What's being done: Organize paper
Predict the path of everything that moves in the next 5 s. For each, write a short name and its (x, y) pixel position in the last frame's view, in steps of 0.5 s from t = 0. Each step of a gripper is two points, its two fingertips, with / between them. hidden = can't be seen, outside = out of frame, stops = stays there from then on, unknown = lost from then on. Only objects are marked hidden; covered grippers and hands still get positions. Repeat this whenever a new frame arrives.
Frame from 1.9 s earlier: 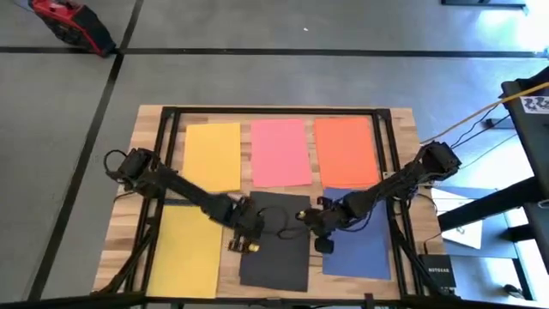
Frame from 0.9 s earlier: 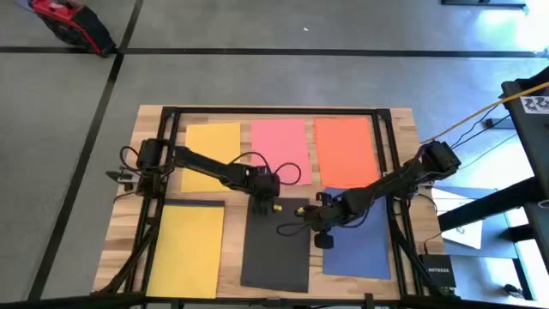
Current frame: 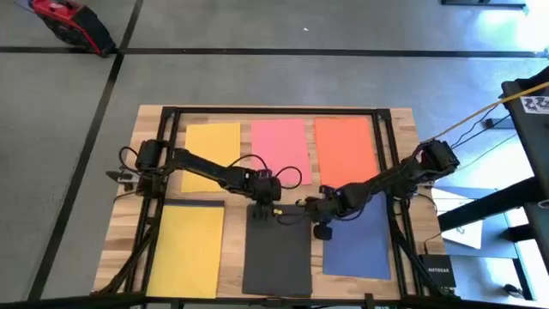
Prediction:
left gripper: (256, 219)/(264, 220) (259, 218)/(267, 219) (263, 218)/(269, 219) (267, 218)/(272, 219) (269, 222)/(275, 223) (266, 221)/(272, 223) (245, 225)/(252, 226) (228, 232)/(235, 233) stops

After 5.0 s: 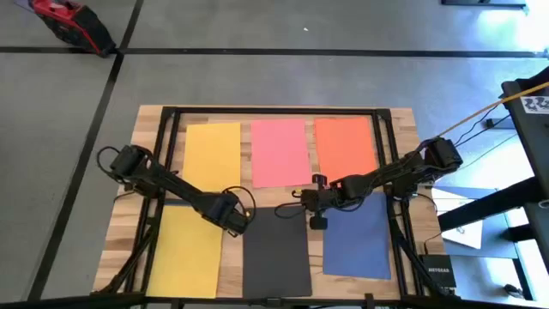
yellow paper sheet: (187, 251) (186, 253) (187, 242) (190, 221) (201, 183) (208, 160) (210, 153) stops
left gripper: (225, 233)/(232, 235) (222, 234)/(226, 236) (221, 226)/(225, 228) (223, 211)/(226, 214) (235, 178)/(239, 180) (240, 152)/(243, 155) (241, 141)/(244, 143) (241, 139)/(246, 141) (241, 139)/(247, 142) (241, 152)/(248, 155) (237, 177)/(244, 179)

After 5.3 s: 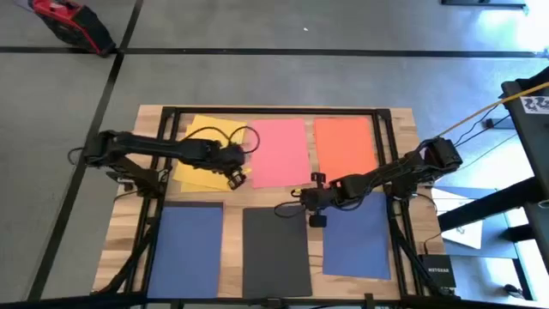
left gripper: (230, 185)/(237, 187) (220, 193)/(227, 194) (210, 200)/(216, 200) (209, 204)/(215, 204) (211, 204)/(217, 204) (213, 205)/(219, 205) (215, 207)/(220, 205) (211, 212)/(217, 210) (208, 207)/(214, 205) (204, 196)/(210, 194) (198, 162)/(203, 159)
right gripper: (295, 202)/(294, 194) (276, 195)/(275, 187) (256, 188)/(256, 179) (244, 187)/(244, 179) (241, 186)/(241, 178) (242, 183)/(242, 175) (243, 179)/(243, 172) (245, 152)/(246, 144) (242, 150)/(243, 142) (239, 147)/(240, 140) (238, 146)/(238, 138)

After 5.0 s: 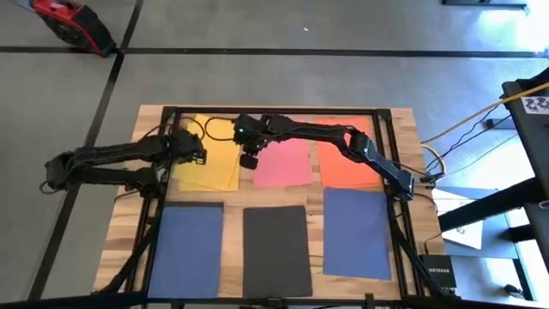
left gripper: (198, 162)/(203, 159) (198, 150)/(204, 148) (196, 150)/(202, 148) (198, 148)/(204, 145) (199, 148)/(205, 146) (202, 151)/(208, 149) (201, 158)/(207, 156) (199, 168)/(205, 165) (198, 181)/(204, 178) (199, 195)/(205, 193) (200, 205)/(206, 203)
right gripper: (238, 146)/(238, 138) (234, 154)/(235, 146) (234, 154)/(235, 147) (234, 156)/(235, 149) (234, 156)/(235, 149) (235, 154)/(236, 148) (235, 153)/(236, 148) (235, 153)/(236, 148) (236, 161)/(236, 156) (236, 175)/(237, 170) (236, 183)/(236, 178)

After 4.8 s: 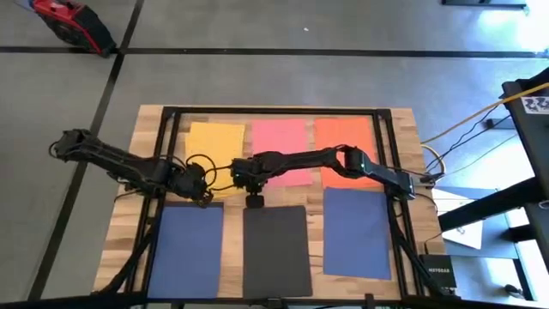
left gripper: (199, 204)/(205, 202) (202, 207)/(208, 204) (206, 201)/(211, 198) (210, 203)/(214, 200) (211, 203)/(215, 200) (211, 203)/(215, 201) (213, 204)/(217, 202) (214, 204)/(218, 202) (217, 206)/(221, 203) (217, 210)/(222, 208) (215, 216)/(221, 214)
right gripper: (237, 184)/(237, 179) (236, 183)/(236, 178) (234, 182)/(234, 177) (233, 182)/(233, 177) (232, 182)/(232, 177) (231, 183)/(231, 178) (229, 183)/(229, 178) (228, 183)/(228, 178) (227, 183)/(227, 177) (227, 181)/(227, 175) (227, 180)/(227, 173)

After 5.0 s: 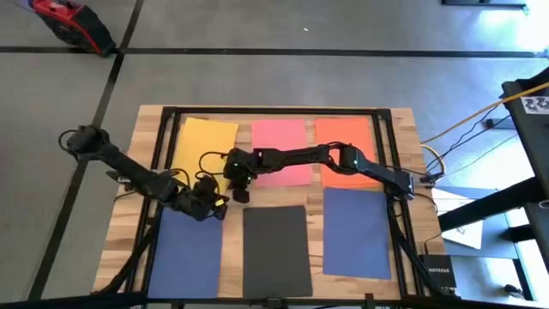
yellow paper sheet: (204, 156) (204, 156) (204, 156) (204, 156) (205, 149) stops
left gripper: (215, 216)/(221, 214) (200, 230)/(207, 227) (194, 218)/(201, 216) (199, 211)/(205, 209) (205, 201)/(210, 198) (212, 200)/(217, 197) (209, 215)/(215, 214) (201, 225)/(208, 223) (199, 224)/(207, 223) (202, 224)/(209, 223) (204, 224)/(212, 222)
right gripper: (227, 180)/(227, 173) (239, 175)/(239, 167) (250, 168)/(250, 160) (254, 169)/(254, 161) (255, 170)/(255, 161) (256, 173)/(256, 165) (259, 186)/(258, 177) (261, 197)/(260, 189) stops

